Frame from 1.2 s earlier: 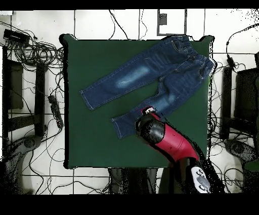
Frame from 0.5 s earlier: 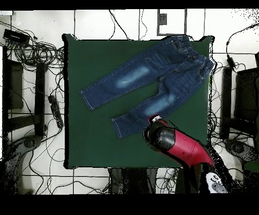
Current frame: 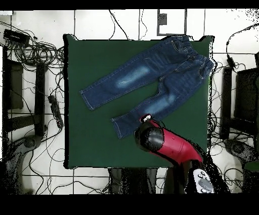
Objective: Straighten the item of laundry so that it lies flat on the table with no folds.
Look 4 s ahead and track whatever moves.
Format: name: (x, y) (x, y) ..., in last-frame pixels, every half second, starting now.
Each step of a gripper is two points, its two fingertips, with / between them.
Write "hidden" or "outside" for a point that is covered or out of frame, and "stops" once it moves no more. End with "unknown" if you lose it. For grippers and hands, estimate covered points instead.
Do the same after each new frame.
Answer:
gripper: (150, 117)/(155, 124) (137, 115)/(141, 122) (127, 116)/(131, 122) (121, 122)/(126, 128) (122, 130)/(128, 134) (121, 131)/(128, 134) (122, 130)/(126, 133) (124, 130)/(124, 130) (124, 130)/(124, 130)

